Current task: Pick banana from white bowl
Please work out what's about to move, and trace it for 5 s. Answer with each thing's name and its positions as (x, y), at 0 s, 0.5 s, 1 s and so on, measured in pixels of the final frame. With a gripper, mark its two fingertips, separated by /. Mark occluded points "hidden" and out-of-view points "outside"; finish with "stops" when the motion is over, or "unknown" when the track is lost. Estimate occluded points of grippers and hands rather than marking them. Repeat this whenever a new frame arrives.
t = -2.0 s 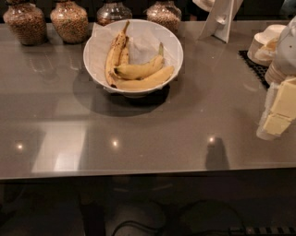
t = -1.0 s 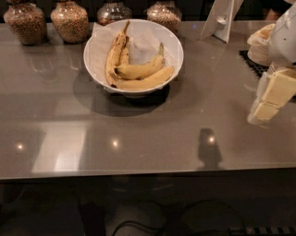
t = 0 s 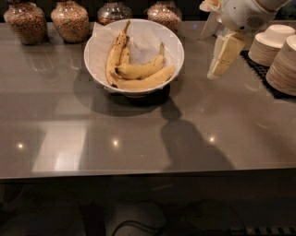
robot gripper: (211, 77)/(200, 7) (187, 67)/(173, 2) (178, 65)/(163, 2) (172, 63)/(155, 8) (160, 58)/(148, 28) (153, 57)/(142, 42) (152, 64)/(135, 42) (152, 64)/(135, 42) (153, 64)/(136, 41) (155, 62)/(138, 39) (155, 61)/(139, 39)

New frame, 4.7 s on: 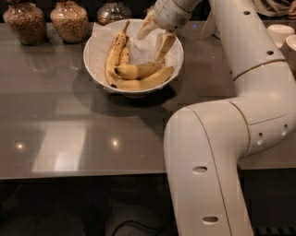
robot gripper: (155, 61)/(139, 38) (155, 61)/(139, 39) (155, 65)/(139, 43) (154, 69)/(139, 48) (153, 71)/(140, 52) (151, 73)/(138, 54) (150, 73)/(138, 56) (150, 73)/(138, 57) (150, 73)/(138, 58) (150, 73)/(139, 59) (149, 73)/(140, 61)

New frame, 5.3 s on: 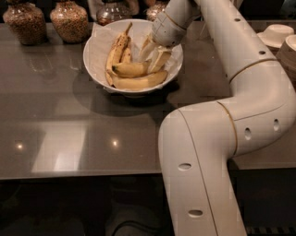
yellow banana with blue sticker: (137, 67) (137, 66) (135, 63) (139, 55) (153, 50) stops
robot gripper: (149, 73)/(140, 62) (149, 71)/(140, 60) (149, 67)/(141, 56) (152, 50)/(146, 40) (155, 28)/(151, 25) (156, 29)/(153, 26) (154, 34)/(149, 31) (155, 50)/(145, 26) (156, 58)/(145, 27) (158, 62)/(147, 29) (158, 64)/(147, 32)

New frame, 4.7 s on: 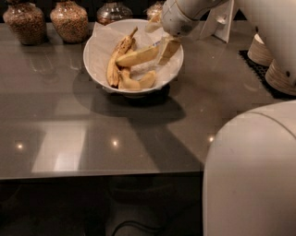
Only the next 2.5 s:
robot gripper: (159, 64)/(147, 30) (158, 64)/(147, 33) (157, 64)/(147, 35) (155, 65)/(146, 42) (152, 61)/(145, 47) (154, 62)/(148, 48)

